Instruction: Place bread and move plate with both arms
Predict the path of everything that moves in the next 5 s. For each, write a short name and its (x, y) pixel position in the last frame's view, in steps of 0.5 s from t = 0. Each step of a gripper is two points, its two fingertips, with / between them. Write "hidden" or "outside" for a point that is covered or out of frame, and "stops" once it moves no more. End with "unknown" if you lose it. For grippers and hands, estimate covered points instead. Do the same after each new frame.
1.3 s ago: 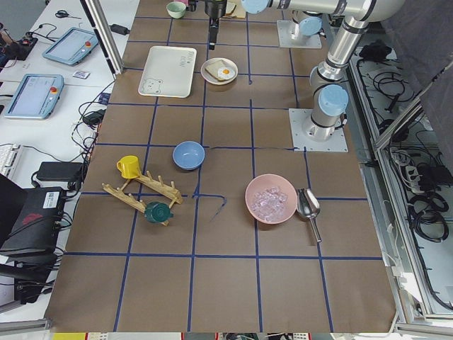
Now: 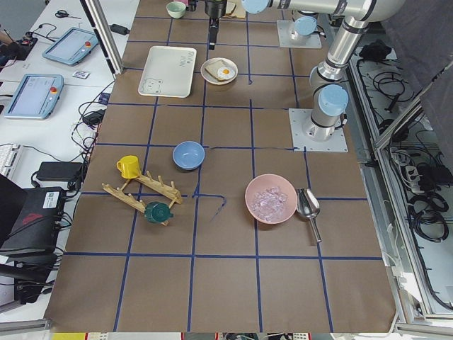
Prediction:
slice of bread with brown crust: (228, 8) (228, 8) (228, 8) (228, 8) (227, 7) hidden hidden hidden hidden (220, 59) (218, 60)
robot's right gripper: outside (215, 5)/outside (216, 12)/(217, 1) (221, 15)/(222, 6) (222, 14)/(223, 9) (221, 9)/(221, 8) (216, 3)/(216, 2) (215, 11)/(216, 9) (223, 40)/(224, 39) (223, 57)/(223, 56) (218, 60)/(217, 59)

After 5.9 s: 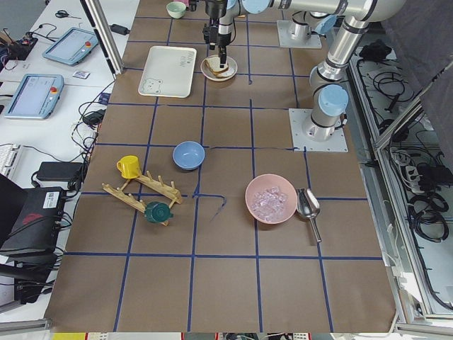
slice of bread with brown crust: (217, 64) (217, 64) (217, 64) (217, 64) (217, 64) (217, 64) (216, 64) (215, 64) (212, 63) (201, 61) (190, 61)
round white plate: (219, 68) (219, 68) (219, 68) (219, 68) (219, 68) (219, 68) (218, 68) (217, 68) (214, 67) (203, 65) (193, 65)
bread slice with fried egg: (219, 69) (219, 69) (219, 69) (219, 69) (219, 69) (219, 69) (218, 68) (217, 68) (214, 67) (203, 65) (193, 65)
robot's left gripper: (212, 51)/(212, 37) (212, 53)/(212, 39) (208, 64)/(208, 50) (207, 79)/(207, 65) (214, 86)/(213, 74) (216, 87)/(215, 78) (219, 86)/(219, 83) (219, 83)/(219, 82) (215, 81)/(215, 80) (203, 78)/(203, 77) (191, 76)/(191, 75)
robot's right gripper: (221, 67)/(219, 57) (207, 42)/(207, 31) (207, 4)/outside outside outside stops

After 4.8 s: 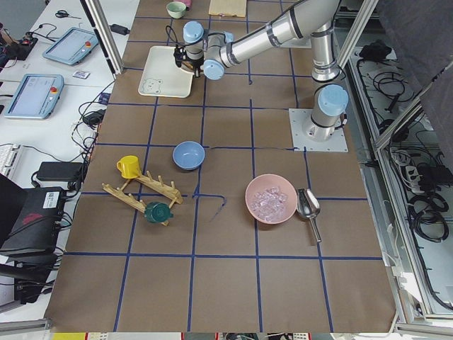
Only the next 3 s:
slice of bread with brown crust: (195, 60) (185, 62) (174, 64) (169, 65) stops
round white plate: (197, 64) (187, 66) (177, 68) (172, 69) stops
bread slice with fried egg: (197, 64) (187, 66) (177, 68) (172, 69) stops
robot's left gripper: (198, 76)/(198, 75) (182, 78)/(182, 77) (174, 83)/(174, 82) (172, 85)/(171, 78) (183, 75)/(181, 59) (206, 64)/(205, 49) (221, 57)/(221, 43)

